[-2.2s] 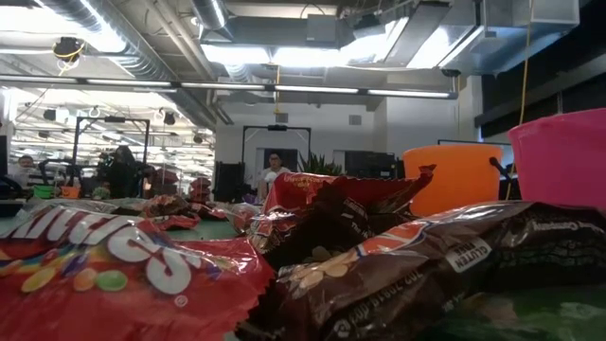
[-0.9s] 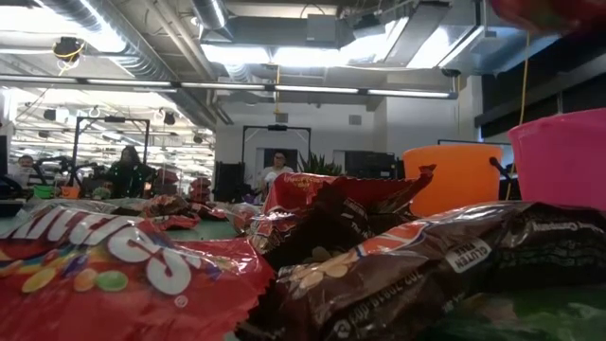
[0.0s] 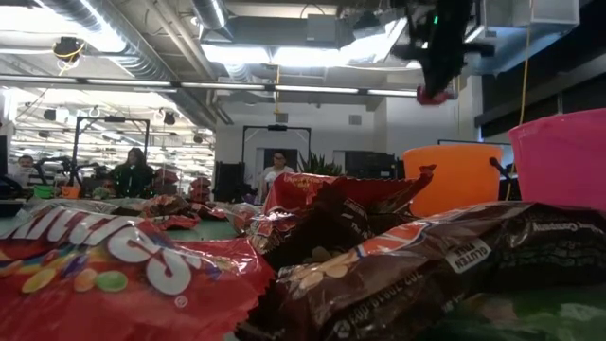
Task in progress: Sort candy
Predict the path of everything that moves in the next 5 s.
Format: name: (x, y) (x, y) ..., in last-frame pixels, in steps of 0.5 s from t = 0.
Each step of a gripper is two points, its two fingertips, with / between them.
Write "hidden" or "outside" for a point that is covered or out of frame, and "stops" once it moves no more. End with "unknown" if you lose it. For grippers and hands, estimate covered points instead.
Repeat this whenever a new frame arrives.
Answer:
red and white candy packet: (243, 217) (243, 217) (243, 217) (243, 217) (243, 217) (243, 217) (243, 223) (273, 72) hidden hidden hidden
robot's left gripper: outside outside outside (241, 131)/(229, 119) (250, 193)/(245, 189) (252, 200)/(253, 194) (256, 229)/(258, 228) (288, 57)/(288, 57) outside outside outside
robot's right gripper: (429, 98)/(432, 98) (425, 108)/(443, 107) (396, 4)/(409, 18) outside outside outside outside outside outside outside outside

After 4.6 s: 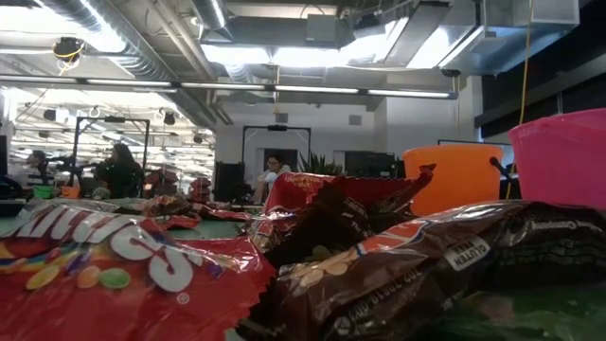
red and white candy packet: hidden hidden hidden hidden (407, 6) (470, 48) (562, 94) hidden hidden hidden hidden
robot's left gripper: outside outside outside outside outside outside outside outside (245, 59)/(228, 45) (271, 187)/(267, 184) (277, 196)/(282, 186)
robot's right gripper: outside outside outside outside outside (465, 21)/(467, 23) (558, 94)/(561, 95) (567, 91)/(586, 97) (429, 16)/(440, 38) (404, 21)/(415, 43) (402, 19)/(413, 42)

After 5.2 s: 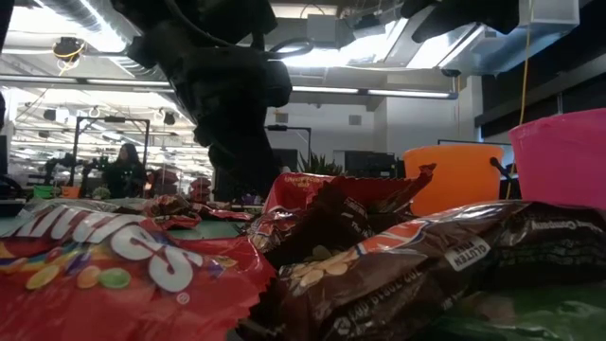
robot's left gripper: (276, 197)/(282, 186) (281, 236)/(287, 231) (286, 216)/(288, 213) (249, 42)/(248, 40) outside outside outside outside outside outside outside
robot's right gripper: (402, 19)/(413, 42) (401, 17)/(412, 40) (403, 15)/(414, 40) (404, 16)/(415, 40) (406, 17)/(416, 42) (406, 17)/(416, 41) outside/(398, 16) (409, 121)/(413, 133) (398, 176)/(394, 174) (382, 197)/(377, 189) (391, 229)/(387, 221)

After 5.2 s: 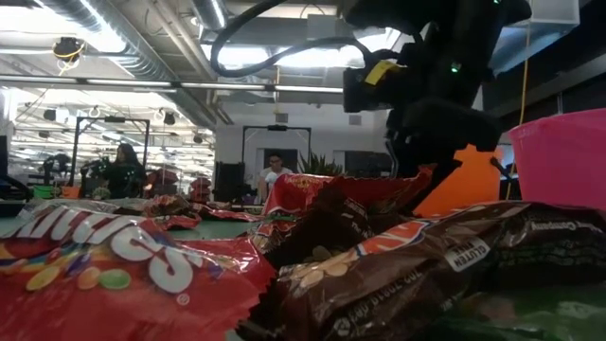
dark brown candy packet: hidden hidden (268, 21) (265, 21) (259, 22) (261, 158) (262, 213) (261, 214) (247, 177) hidden hidden
robot's left gripper: outside outside outside (239, 5)/(212, 12) (257, 20)/(229, 39) (266, 52)/(248, 70) (257, 130)/(213, 146) (276, 215)/(242, 238) (254, 203)/(252, 204) outside outside
robot's right gripper: (392, 227)/(392, 226) (331, 119)/(331, 119) (286, 18)/(286, 18) (286, 18)/(286, 18) (277, 8)/(277, 8) (284, 13)/(284, 13) (314, 38)/(314, 38) (326, 40)/(326, 40) outside outside outside

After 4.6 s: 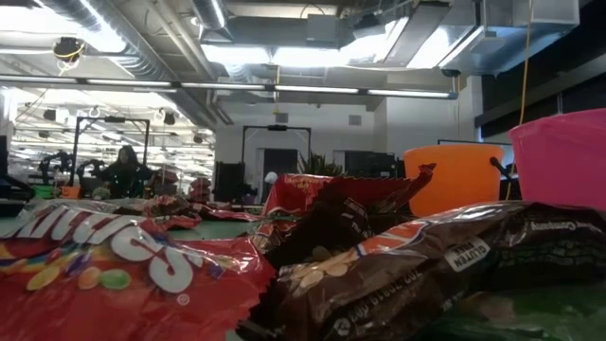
robot's right gripper: outside outside (370, 18)/(372, 23) (367, 187)/(378, 185) (340, 206)/(358, 209) (350, 219)/(368, 221) (362, 222)/(365, 223) (319, 158)/(319, 158) (317, 134)/(322, 139) (334, 229)/(352, 225) (345, 227)/(348, 227)

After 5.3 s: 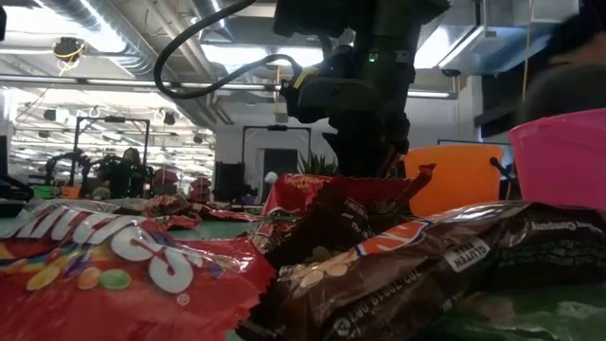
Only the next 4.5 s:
robot's right gripper: (347, 219)/(347, 219) (259, 79)/(259, 79) outside outside outside outside outside outside outside (328, 52)/(339, 60)

